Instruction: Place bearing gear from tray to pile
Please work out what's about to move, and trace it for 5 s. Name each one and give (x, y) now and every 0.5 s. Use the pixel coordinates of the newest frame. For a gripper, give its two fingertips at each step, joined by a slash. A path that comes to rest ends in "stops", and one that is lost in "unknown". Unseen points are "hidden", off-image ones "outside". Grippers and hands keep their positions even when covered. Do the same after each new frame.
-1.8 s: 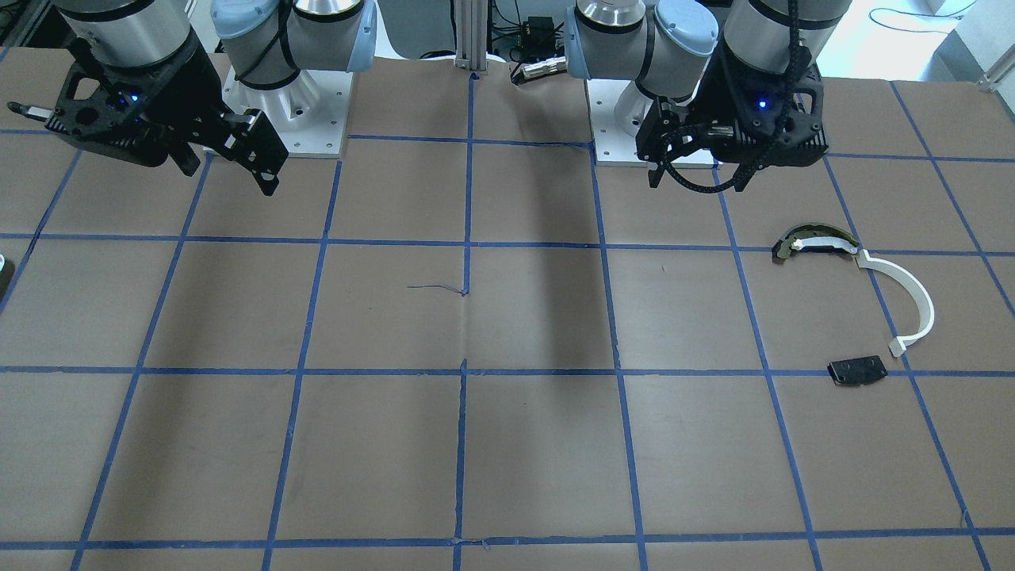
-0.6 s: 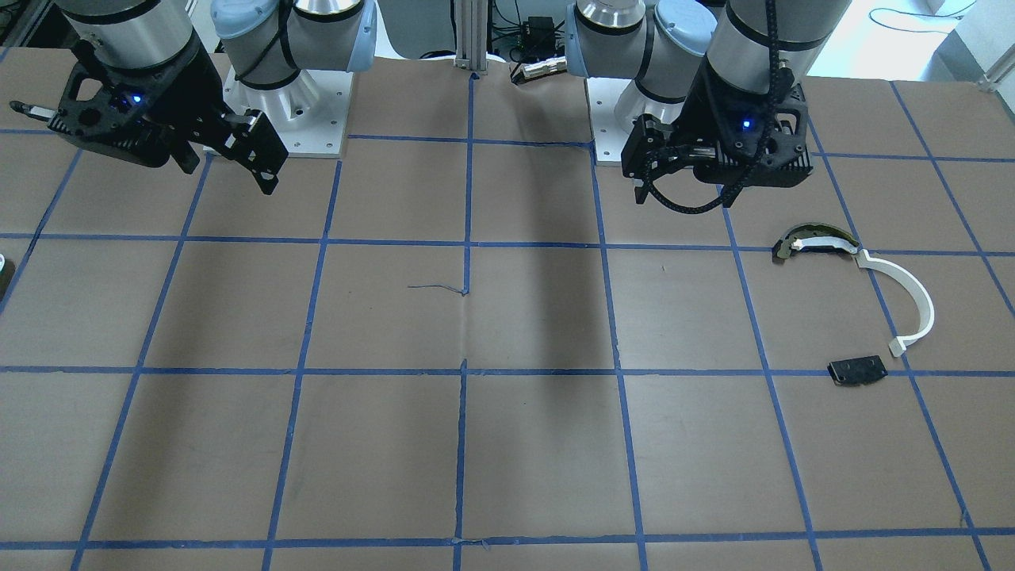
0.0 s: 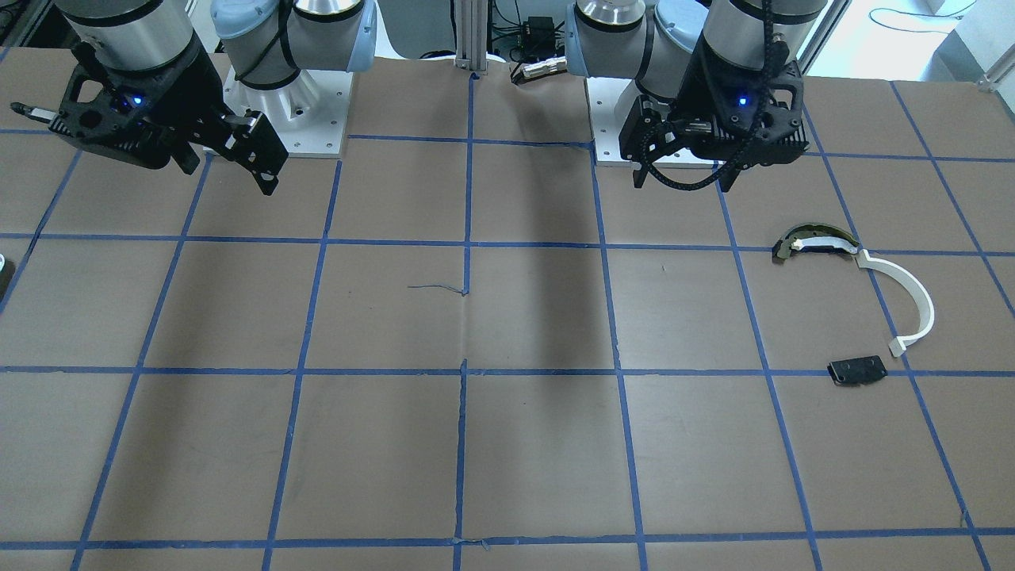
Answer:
robot's right gripper: (270, 189)/(198, 169) (262, 192)/(191, 171) (137, 209)/(74, 180) outside outside outside outside outside outside outside (60, 357)/(52, 354)

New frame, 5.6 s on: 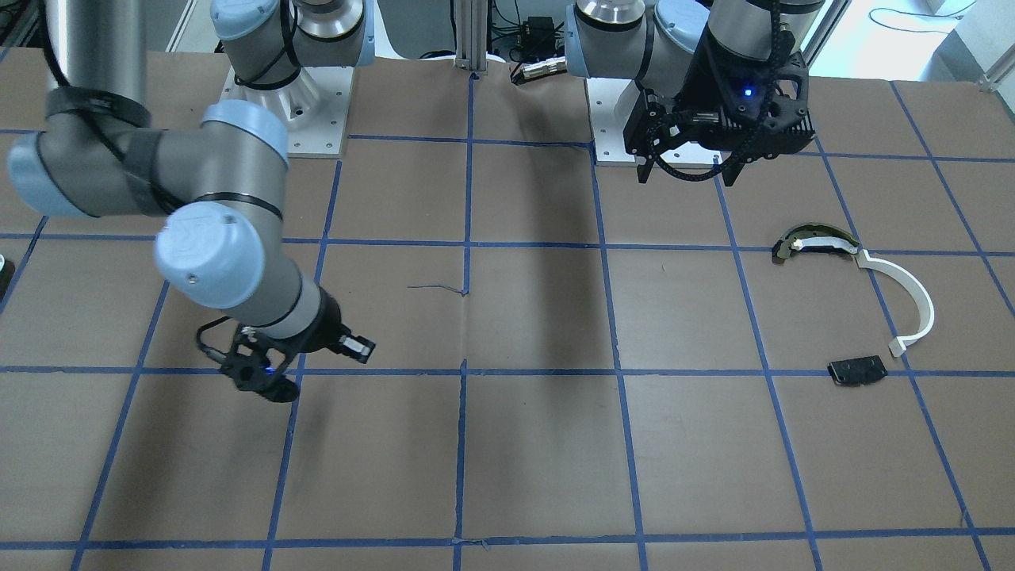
robot's left gripper: (721, 181)/(644, 178) (722, 181)/(644, 178) (722, 181)/(644, 178) (722, 180)/(645, 177) (659, 200)/(586, 199) (563, 282)/(500, 279) (520, 306)/(463, 306) (525, 327)/(471, 327) (527, 327)/(477, 327) (525, 326)/(477, 327) (512, 329)/(489, 329)
robot's right gripper: (356, 349)/(349, 345) (453, 313)/(445, 310) (482, 314)/(474, 311) (482, 338)/(440, 322) (300, 384)/(250, 356) (57, 355)/outside outside outside outside outside outside

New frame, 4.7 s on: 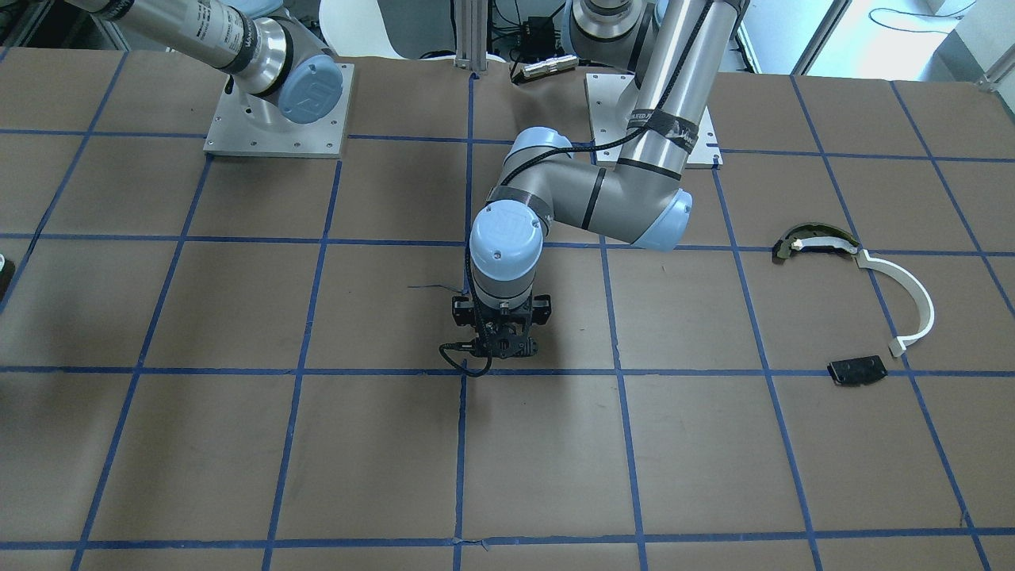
robot's left gripper: (524, 326)/(479, 327) (509, 331)/(493, 331) (522, 339)/(508, 339) (648, 330)/(632, 328) (786, 310)/(771, 306) (816, 317)/(802, 314) (826, 325)/(809, 321) (856, 331)/(803, 319) (768, 329)/(707, 320) (616, 325)/(556, 322) (532, 325)/(477, 327)
robot's right gripper: outside outside outside (66, 383)/(51, 378) (348, 365)/(333, 359) (465, 337)/(451, 332) (479, 331)/(466, 326) (479, 343)/(445, 330) (387, 369)/(332, 347) (246, 308)/(183, 288) (226, 262)/(159, 243)

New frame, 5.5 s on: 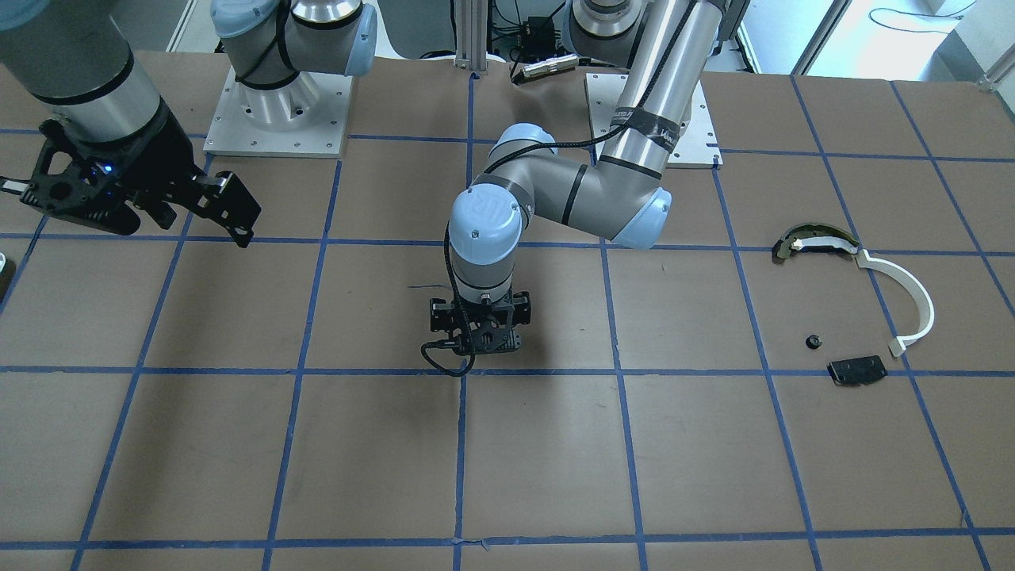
robot's left gripper: (506, 331)/(454, 335) (506, 335)/(461, 339) (491, 338)/(473, 340) (514, 346)/(496, 347) (671, 342)/(652, 339) (791, 326)/(772, 321) (808, 335)/(790, 330) (806, 339)/(789, 334) (815, 341)/(786, 334) (816, 333)/(763, 323) (751, 256)/(676, 252)
robot's right gripper: (245, 241)/(174, 224) (251, 239)/(176, 222) (258, 225)/(181, 210) (262, 218)/(186, 204) (263, 213)/(188, 200) stops

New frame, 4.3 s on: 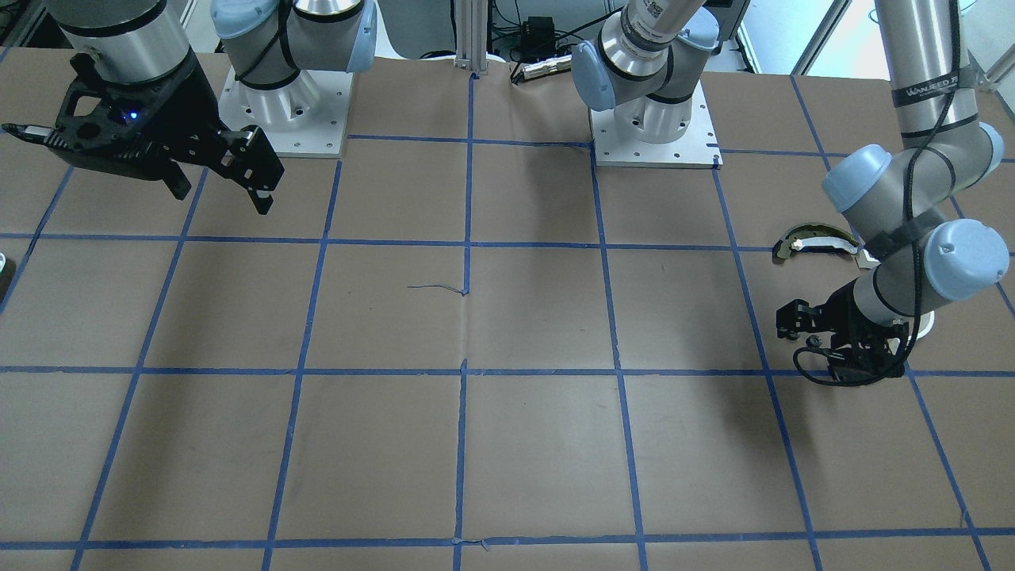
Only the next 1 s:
robot's left gripper: (828, 342)/(780, 332) (786, 300)/(724, 293) (732, 214)/(652, 210)

